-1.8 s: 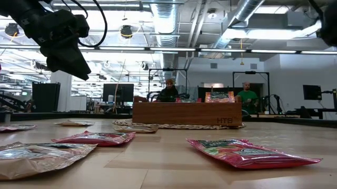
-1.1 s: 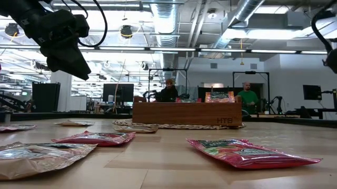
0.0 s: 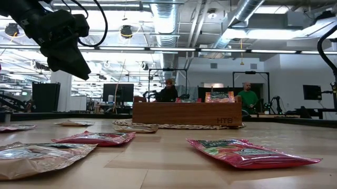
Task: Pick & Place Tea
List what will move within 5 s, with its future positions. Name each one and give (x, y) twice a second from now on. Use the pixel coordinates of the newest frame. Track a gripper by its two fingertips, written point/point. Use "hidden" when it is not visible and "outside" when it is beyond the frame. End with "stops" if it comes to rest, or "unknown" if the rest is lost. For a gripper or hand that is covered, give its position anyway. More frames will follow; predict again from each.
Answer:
red tea packet: hidden hidden (319, 78) (216, 46) (205, 62) (193, 77) (186, 87) (187, 96) (188, 102) (186, 104) (187, 109)
robot's right gripper: outside outside (317, 88)/(317, 88) (217, 49)/(217, 49) (183, 63)/(183, 63) (185, 83)/(185, 83) (186, 85)/(186, 85) (187, 92)/(187, 92) (189, 96)/(189, 96) (186, 97)/(186, 96) (187, 99)/(188, 94)

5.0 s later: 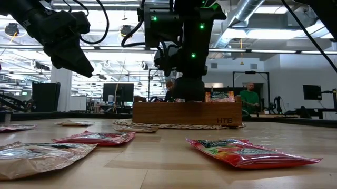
red tea packet: (244, 153) (244, 153) (244, 153) (244, 153) (244, 153) (244, 153) (244, 153) (244, 153) (233, 148) (220, 141) (213, 124)
robot's right gripper: (187, 99)/(188, 94) (189, 77)/(190, 72) (203, 45)/(203, 47) outside (248, 58)/(237, 65) (226, 91)/(207, 99) (223, 114)/(204, 115) (227, 117)/(206, 119) (227, 164)/(210, 157) (222, 162)/(219, 161) (208, 138)/(208, 138)

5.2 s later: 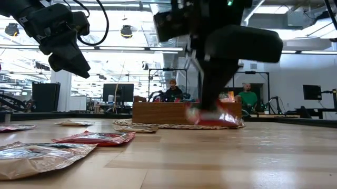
red tea packet: (212, 115) (193, 75) (187, 62) (188, 74) (189, 86) (189, 97) (186, 100) (188, 106) (188, 108) stops
robot's right gripper: (204, 108)/(204, 108) (187, 63)/(187, 63) (190, 59)/(190, 58) (187, 65)/(187, 65) (193, 81)/(193, 81) (190, 87)/(190, 87) (187, 89)/(187, 89) (186, 91)/(186, 91) (186, 96)/(186, 96) (186, 98)/(187, 97) (186, 94)/(187, 88)

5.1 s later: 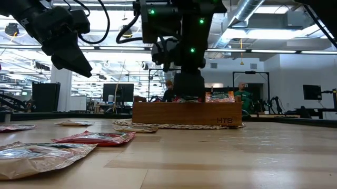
robot's left gripper: (91, 76)/(91, 71) (89, 76)/(89, 71) (88, 76)/(87, 70) (94, 50)/(94, 33) (117, 50)/(118, 34) (110, 63)/(105, 51) (108, 98)/(102, 92) (107, 106)/(108, 100) (108, 106)/(108, 99) (103, 109)/(103, 104) (103, 109)/(100, 104)
robot's right gripper: (185, 93)/(186, 85) (197, 51)/(198, 46) (248, 16)/(248, 16) outside outside outside outside (336, 87)/(336, 87) (303, 70)/(303, 70) (294, 48)/(294, 48) (273, 22)/(273, 22)

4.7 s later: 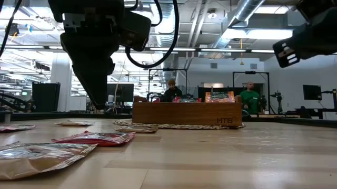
red tea packet: (98, 139) (98, 139) (98, 139) (97, 138) (97, 138) (98, 138) (98, 139) (98, 139) (98, 138) (101, 135) (104, 130)
robot's left gripper: (102, 109)/(102, 104) (107, 110)/(106, 105) (100, 111)/(99, 106) (87, 136)/(83, 134) (101, 129)/(103, 127) (89, 150)/(89, 149) (105, 124)/(105, 121) (115, 116)/(115, 115) (105, 149)/(100, 154) (105, 149)/(102, 152) (112, 126)/(112, 126)
robot's right gripper: (287, 41)/(287, 42) (268, 16)/(268, 16) (263, 0)/(263, 0) outside stops

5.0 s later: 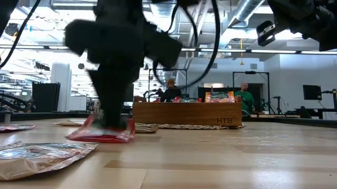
red tea packet: (104, 130) (151, 44) (163, 28) (165, 26) (161, 26) (161, 22) (163, 18) (166, 20) (171, 21) (172, 25) (172, 24)
robot's left gripper: (112, 126)/(112, 126) (151, 38)/(151, 38) (160, 23)/(160, 23) (164, 24)/(164, 24) (163, 18)/(163, 18) (156, 11)/(156, 11) (161, 11)/(161, 11) (163, 14)/(163, 14) (168, 15)/(168, 15) (170, 17)/(170, 17) (170, 17)/(170, 17)
robot's right gripper: outside outside outside/(236, 6) (199, 1)/(191, 18) (180, 1)/(173, 17) (184, 2)/(176, 19) outside/(174, 14) (182, 2)/(174, 18) (182, 2)/(174, 17) (179, 8)/(176, 14) (178, 12)/(178, 12)

